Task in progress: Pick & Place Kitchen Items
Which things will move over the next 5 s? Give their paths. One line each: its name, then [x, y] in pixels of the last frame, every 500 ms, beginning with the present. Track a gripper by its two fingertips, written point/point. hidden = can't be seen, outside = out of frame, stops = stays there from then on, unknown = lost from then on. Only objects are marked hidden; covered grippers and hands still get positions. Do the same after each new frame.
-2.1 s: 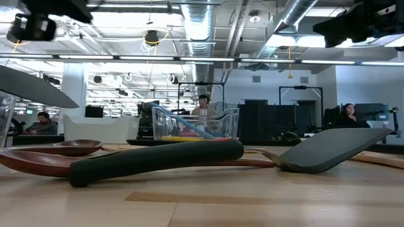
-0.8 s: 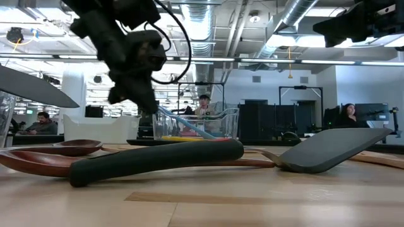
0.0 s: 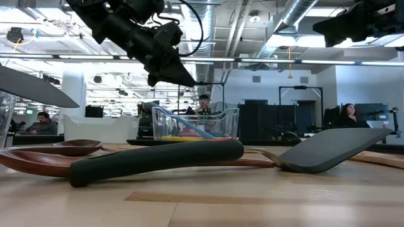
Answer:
robot's left gripper: [194, 83]/[194, 83] [207, 89]/[207, 89] [187, 123]/[187, 123] [185, 123]/[187, 123] [176, 130]/[180, 131] [170, 141]/[175, 142] [165, 146]/[170, 147] [167, 147]/[169, 147] stops
robot's right gripper: [314, 28]/[314, 28] [313, 27]/[313, 27] [309, 34]/[309, 34] stops

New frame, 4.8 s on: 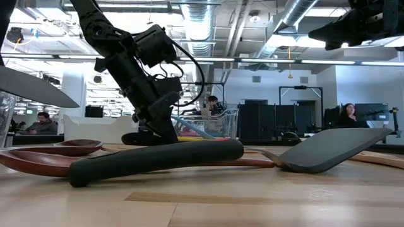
robot's left gripper: [170, 148]/[170, 148] [167, 149]/[170, 150] [182, 136]/[185, 136] [208, 106]/[212, 104] [247, 97]/[251, 96] [244, 90]/[248, 87] [246, 80]/[249, 78] [248, 75]/[252, 73] [228, 93]/[233, 91] [182, 120]/[185, 119] [183, 120]/[186, 119]

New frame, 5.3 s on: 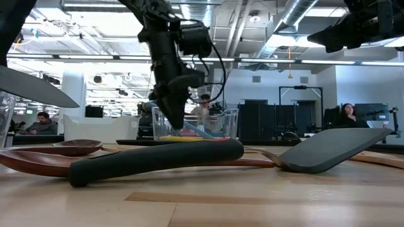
black spoon: [173, 143] [173, 143] [172, 143] [172, 107] [173, 64] [174, 48] [178, 51] [189, 63] [197, 87] [195, 103] [193, 115]
robot's left gripper: [177, 127]/[180, 127] [168, 146]/[171, 146] [165, 154]/[167, 154] [173, 132]/[173, 131] [179, 62]/[180, 62] [177, 49]/[177, 49] [179, 54]/[180, 54] [196, 57]/[197, 57] [197, 89]/[197, 89] [196, 97]/[197, 97] [194, 119]/[195, 119]

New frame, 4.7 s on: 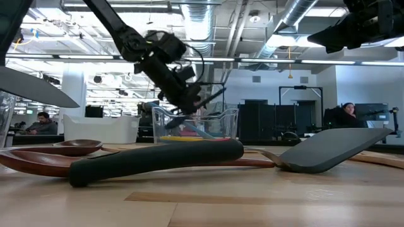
black spoon: [194, 109] [193, 119] [192, 121] [191, 124] stops
robot's left gripper: [194, 110]/[195, 110] [194, 120]/[194, 121] [192, 121]/[194, 121] [192, 121]/[195, 121] [192, 120]/[195, 121] [191, 120]/[196, 121] [193, 102]/[199, 101] [196, 54]/[201, 51] [197, 52]/[202, 48] [210, 38]/[215, 33] [221, 1]/outside

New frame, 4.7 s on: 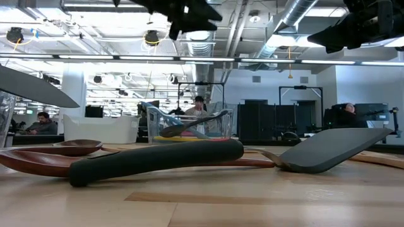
robot's left gripper: [216, 26]/[221, 18] outside outside [203, 41]/[204, 32] [183, 82]/[185, 75] [185, 79]/[186, 73] [186, 88]/[188, 82] [202, 83]/[202, 83] [167, 91]/[167, 91] [128, 116]/[128, 116] [113, 144]/[113, 144]
robot's right gripper: [308, 41]/[308, 41] [308, 41]/[308, 41] [308, 41]/[308, 41] [308, 41]/[308, 41] [308, 41]/[308, 41] [308, 41]/[308, 41] [308, 41]/[308, 41] [304, 30]/[304, 30] [270, 56]/[270, 56] [246, 82]/[246, 82] [237, 90]/[237, 90]

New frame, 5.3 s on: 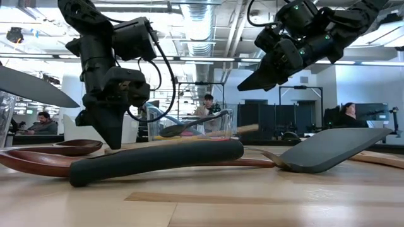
robot's right gripper: [237, 89]/[237, 89] [240, 93]/[240, 93] [236, 72]/[236, 72] [240, 99]/[240, 99] [224, 120]/[224, 120] [226, 126]/[221, 124] [228, 131]/[221, 128] [228, 136]/[223, 133] [233, 159]/[228, 156] [229, 154]/[226, 152] [229, 154]/[226, 152]

